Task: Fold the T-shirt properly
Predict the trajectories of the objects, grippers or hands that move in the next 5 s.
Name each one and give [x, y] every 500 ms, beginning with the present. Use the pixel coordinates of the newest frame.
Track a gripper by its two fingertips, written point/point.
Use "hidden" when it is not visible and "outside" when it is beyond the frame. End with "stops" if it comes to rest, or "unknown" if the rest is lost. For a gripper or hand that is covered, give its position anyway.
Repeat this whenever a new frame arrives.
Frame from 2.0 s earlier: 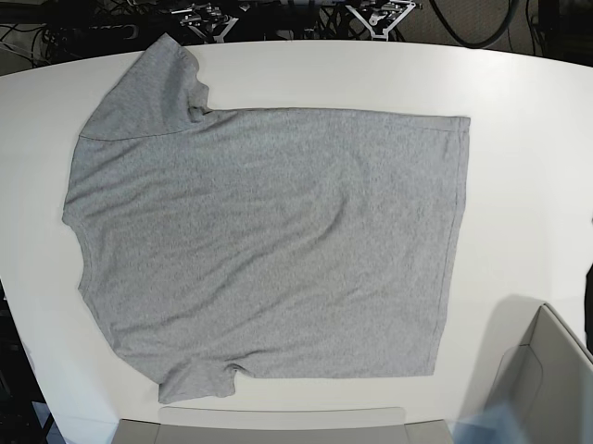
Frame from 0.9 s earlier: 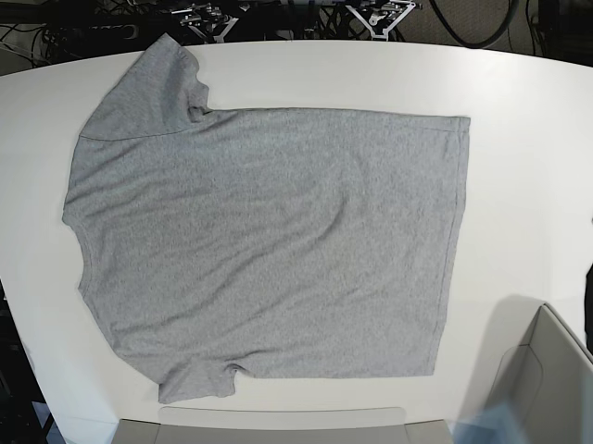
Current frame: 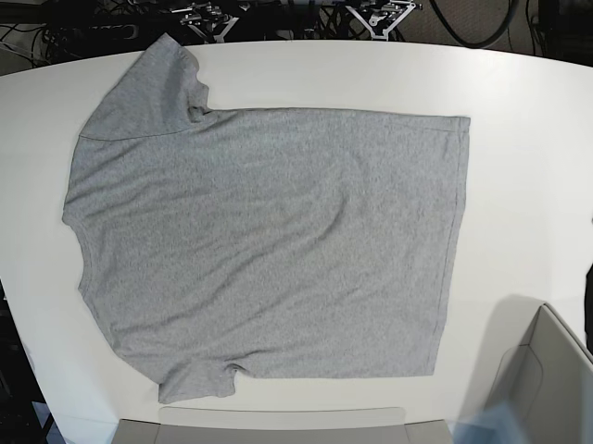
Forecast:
robot's left gripper: [361, 4]/[360, 4] [361, 4]/[360, 4] outside outside outside outside outside outside outside [460, 23]/[447, 21] [448, 81]/[430, 81]
robot's right gripper: [222, 15]/[222, 15] [222, 16]/[221, 16] [221, 22]/[221, 22] outside outside outside [124, 10]/[110, 10] [123, 68]/[109, 62] [130, 87]/[118, 78] [150, 80]/[139, 71] [154, 79]/[143, 71]

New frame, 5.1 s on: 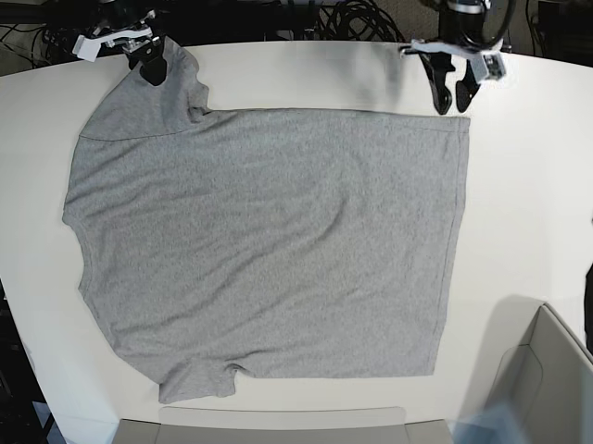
grey T-shirt: [260, 238] [260, 238] [260, 238] [260, 238] [260, 238] [260, 238] [260, 238] [260, 238] [271, 234] [284, 229] [286, 227]
robot's left gripper: [438, 94]/[421, 94] [462, 117]/[448, 120] [457, 118]/[446, 123] [445, 122]/[438, 124] [443, 123]/[443, 123] [456, 120]/[453, 122] [449, 121]/[440, 123] [431, 130]/[421, 130] [447, 124]/[446, 124] [474, 98]/[473, 98] [474, 89]/[474, 90]
robot's right gripper: [154, 78]/[143, 71] [153, 77]/[142, 70] [153, 77]/[142, 70] [150, 75]/[143, 70] [156, 71]/[156, 71] [157, 73]/[156, 73] [157, 73]/[156, 72] [157, 73]/[157, 72] [157, 72]/[157, 72] [153, 73]/[153, 73] [150, 65]/[149, 65]

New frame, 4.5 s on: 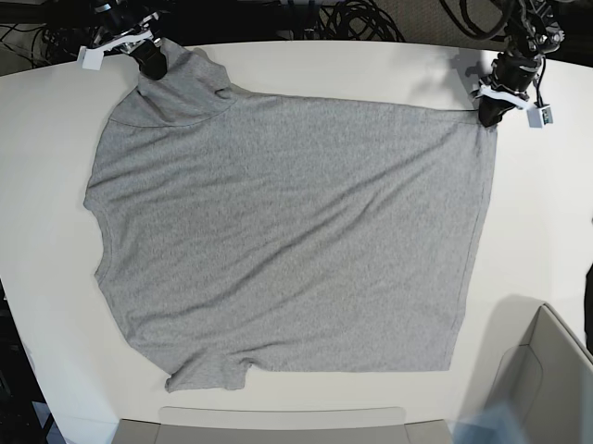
grey T-shirt: [284, 229] [286, 227] [289, 224] [288, 233] [289, 252] [289, 263] [287, 271] [286, 276] [285, 278] stops
robot's left gripper: [474, 98]/[473, 98] [474, 89]/[474, 90] [481, 97]/[480, 97] [487, 136]/[487, 136] [495, 190]/[494, 190] [489, 220]/[488, 220] [481, 238]/[480, 239] [477, 252]/[477, 252] [479, 256]/[474, 259] [494, 251]/[481, 255] [485, 210]/[472, 211]
robot's right gripper: [153, 73]/[153, 73] [150, 65]/[149, 65] [134, 104]/[134, 104] [130, 154]/[129, 153] [139, 202]/[139, 202] [139, 234]/[139, 234] [118, 257]/[118, 257] [105, 275]/[105, 274] [121, 284]/[110, 281] [103, 273]/[88, 266] [88, 201]/[76, 192]

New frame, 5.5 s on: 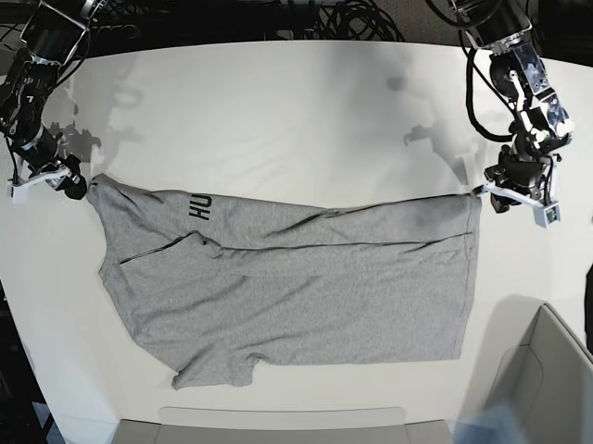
grey T-shirt: [284, 281] [284, 281] [284, 281] [285, 281] [283, 275] [283, 253] [289, 221] [291, 191] [298, 178] [301, 171] [301, 169]
robot's left gripper: [498, 202]/[485, 205] [488, 194]/[471, 196] [485, 207]/[469, 211] [466, 210]/[449, 211] [471, 205]/[469, 205] [468, 176]/[466, 176] [476, 116]/[474, 115] [478, 75]/[476, 75] [491, 57]/[488, 57] [501, 61]/[485, 56] [504, 72]/[487, 65]
robot's right gripper: [82, 197]/[72, 188] [118, 208]/[107, 201] [118, 206]/[107, 199] [121, 205]/[110, 198] [111, 203]/[109, 202] [103, 177]/[101, 177] [113, 134]/[110, 134] [110, 103]/[108, 103] [111, 93]/[109, 93] [122, 92]/[110, 93] [111, 83]/[96, 84]

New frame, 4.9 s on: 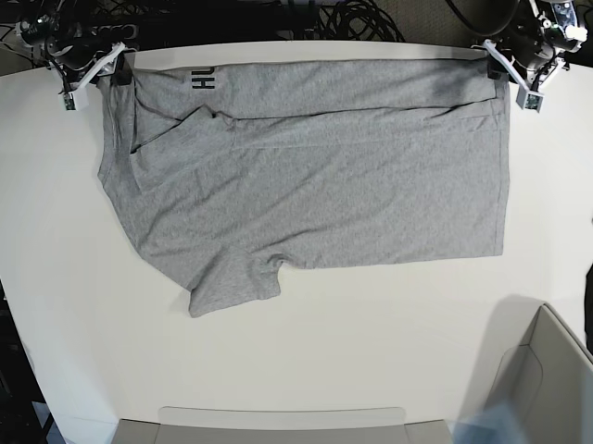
robot's left gripper: [504, 68]/[487, 62] [506, 71]/[488, 64] [530, 158]/[511, 153] [514, 176]/[496, 170] [514, 175]/[496, 169] [510, 160]/[492, 155] [510, 161]/[492, 156] [510, 161]/[493, 157] [510, 162]/[492, 157] [509, 161]/[491, 157] [510, 166]/[492, 162]
robot's right gripper: [119, 83]/[104, 84] [83, 92]/[67, 91] [129, 200]/[111, 202] [175, 251]/[160, 250] [176, 193]/[160, 191] [159, 254]/[143, 252] [159, 224]/[144, 220] [163, 227]/[147, 223] [161, 294]/[139, 290] [184, 282]/[164, 278] [212, 277]/[191, 277]

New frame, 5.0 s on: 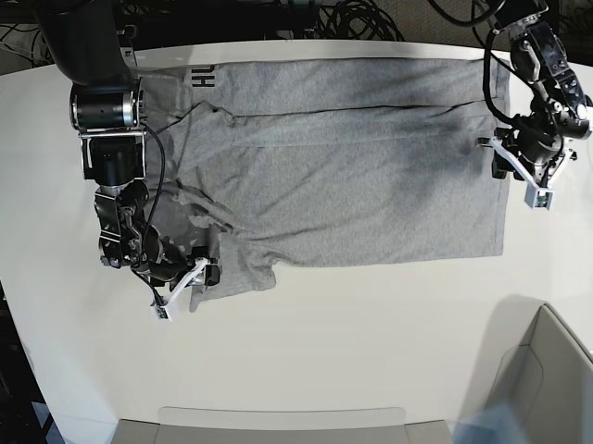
grey T-shirt: [303, 166] [303, 166] [303, 166] [303, 166] [303, 166] [303, 165] [303, 159] [301, 143] [300, 136] [300, 130] [300, 126]
robot's left gripper: [510, 166]/[492, 162] [498, 259]/[479, 255] [493, 236]/[476, 233] [490, 238]/[473, 238] [474, 237]/[472, 237] [492, 236]/[491, 236] [513, 217]/[512, 216] [516, 193]/[515, 192] [510, 174]/[509, 173] [517, 149]/[516, 149] [522, 138]/[521, 138]
robot's right gripper: [212, 277]/[191, 277] [211, 273]/[195, 273] [210, 272]/[195, 272] [210, 272]/[195, 272] [201, 273]/[200, 273] [204, 288]/[203, 288] [190, 278]/[188, 279] [177, 237]/[175, 237] [149, 225]/[147, 225] [152, 197]/[150, 197] [152, 180]/[150, 180]

